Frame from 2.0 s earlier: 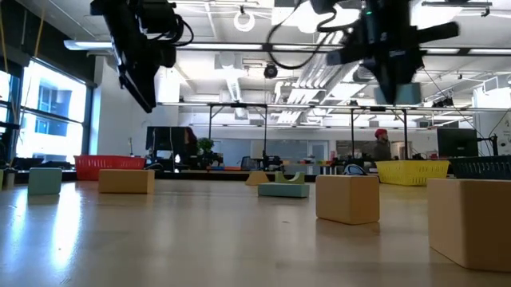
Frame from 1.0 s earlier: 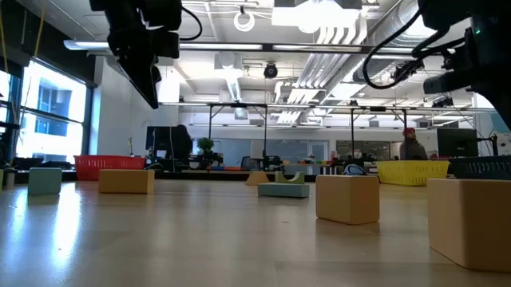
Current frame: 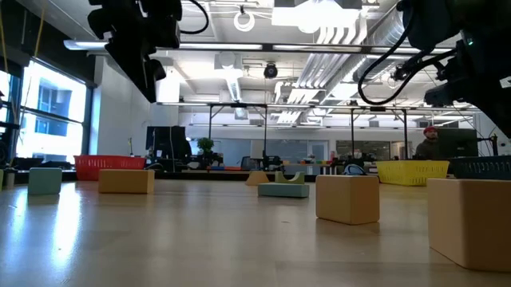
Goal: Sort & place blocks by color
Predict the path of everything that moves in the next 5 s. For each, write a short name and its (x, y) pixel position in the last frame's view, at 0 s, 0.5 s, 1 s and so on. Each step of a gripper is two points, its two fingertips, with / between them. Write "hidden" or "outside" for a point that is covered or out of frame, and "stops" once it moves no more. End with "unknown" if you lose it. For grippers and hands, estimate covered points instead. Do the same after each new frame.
orange rectangular block: (126, 181) (126, 181) (126, 181) (126, 181) (126, 181) (131, 175) (151, 148) (164, 122) (150, 123) (142, 123) (145, 120)
robot's left gripper: (155, 102)/(147, 92) (147, 100)/(137, 88) (144, 106)/(136, 96) (149, 138)/(140, 132) (145, 175)/(137, 176) (142, 188)/(139, 190) (168, 145)/(169, 144) (160, 122)/(164, 122) (136, 124)/(142, 124) (140, 124)/(148, 123) (148, 104)/(156, 103)
robot's right gripper: outside (416, 90)/(434, 91) (381, 76)/(394, 77) (368, 60)/(379, 61) (368, 59)/(378, 59) (369, 59)/(379, 60) (365, 58)/(374, 59) (339, 45)/(349, 51) (308, 31)/(316, 38) (289, 67)/(297, 73) (291, 88)/(297, 92)

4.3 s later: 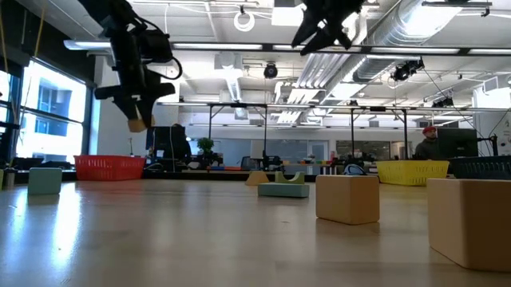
robot's left gripper: (139, 124)/(147, 124) (147, 118)/(155, 116) (146, 112)/(155, 112) (136, 126)/(145, 128) (130, 130)/(138, 134) (135, 130)/(143, 134) (128, 124)/(135, 128) (120, 123)/(130, 128) (127, 125)/(139, 129) (161, 108)/(171, 108) (188, 73)/(195, 69)
robot's right gripper: (292, 49)/(300, 55) (289, 85)/(296, 90) (292, 88)/(297, 92) (295, 91)/(300, 95) (301, 96)/(306, 100) (306, 98)/(310, 102) (305, 97)/(309, 102) (305, 97)/(309, 102) (307, 98)/(311, 103) (307, 99)/(312, 104) (301, 94)/(307, 100)

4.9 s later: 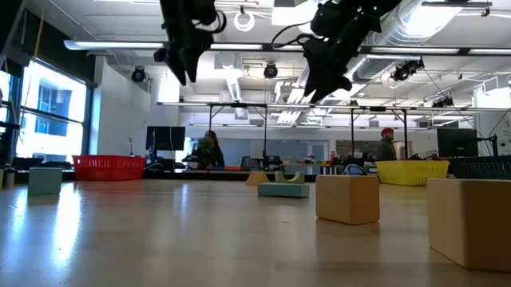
green arch block: (290, 179) (290, 179) (290, 179) (290, 179) (290, 179) (290, 179) (298, 176) (309, 172) (348, 142) (381, 131) (397, 142)
robot's left gripper: (185, 79)/(192, 76) (196, 47)/(202, 39) (192, 34)/(197, 24) (194, 32)/(198, 22) (194, 33)/(198, 22) (194, 33)/(198, 23) (194, 33)/(198, 23) (194, 33)/(197, 23) stops
robot's right gripper: (304, 97)/(311, 103) (284, 81)/(291, 89) (278, 99)/(282, 104) (286, 139)/(286, 138) (295, 166)/(292, 164) (297, 182)/(295, 178) (300, 185)/(299, 184) (317, 176)/(321, 176) (350, 143)/(357, 141) (387, 135)/(395, 132) (401, 144)/(409, 143)

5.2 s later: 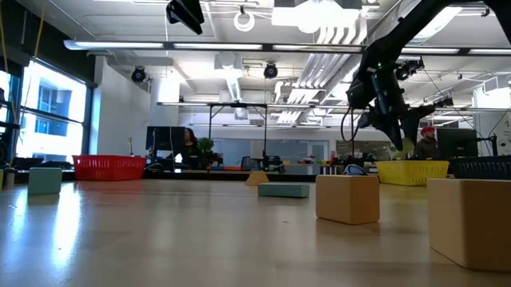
robot's left gripper: (198, 32)/(200, 23) (198, 32)/(200, 23) (191, 33)/(197, 22) (189, 21)/(197, 10) (197, 28)/(207, 18) (161, 51)/(172, 48) (97, 112)/(108, 112) (60, 144)/(67, 144) (65, 155)/(74, 157) (60, 174)/(68, 180) (56, 181)/(58, 187)
robot's right gripper: (404, 151)/(413, 149) (404, 151)/(417, 149) (398, 121)/(410, 120) (387, 99)/(396, 100) (388, 94)/(391, 95) (388, 86)/(388, 90) (371, 81)/(371, 86) (350, 77)/(354, 83) stops

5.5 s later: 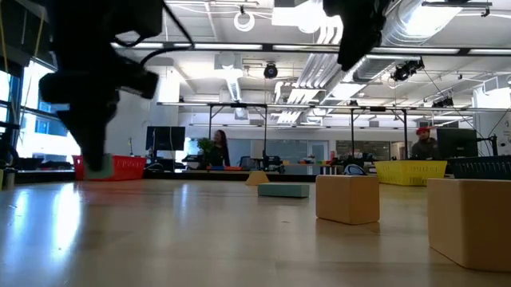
blue cube block: (98, 166) (201, 99) (247, 35) hidden hidden hidden hidden hidden (307, 42) (368, 61) (439, 93)
robot's left gripper: (119, 164)/(119, 166) (216, 100)/(219, 93) (255, 38)/(255, 26) outside outside outside outside (258, 11)/outside (243, 72)/(249, 63) (237, 86)/(242, 77) (237, 86)/(241, 77)
robot's right gripper: (340, 65)/(344, 71) (340, 52)/(337, 58) (314, 12)/(308, 15) outside outside outside outside (257, 7)/(259, 5) (300, 57)/(303, 57) (374, 77)/(380, 76) (448, 115)/(456, 110)

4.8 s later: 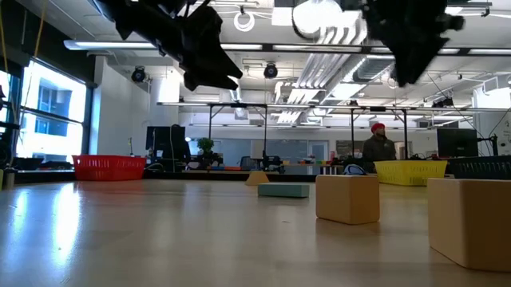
blue cube block: (406, 72) (489, 126) hidden hidden hidden hidden hidden hidden hidden hidden hidden
robot's left gripper: (237, 86)/(242, 77) (235, 87)/(241, 80) (223, 103)/(227, 97) (209, 81)/(211, 72) (174, 83)/(174, 72) (153, 68)/(146, 50) (101, 67)/(89, 45) outside outside outside outside
robot's right gripper: (404, 87)/(411, 85) (497, 136)/(506, 129) outside (469, 143)/(488, 133) (420, 126)/(437, 119) (410, 127)/(427, 121) (401, 128)/(419, 123) (390, 128)/(409, 125) (387, 128)/(406, 125) stops

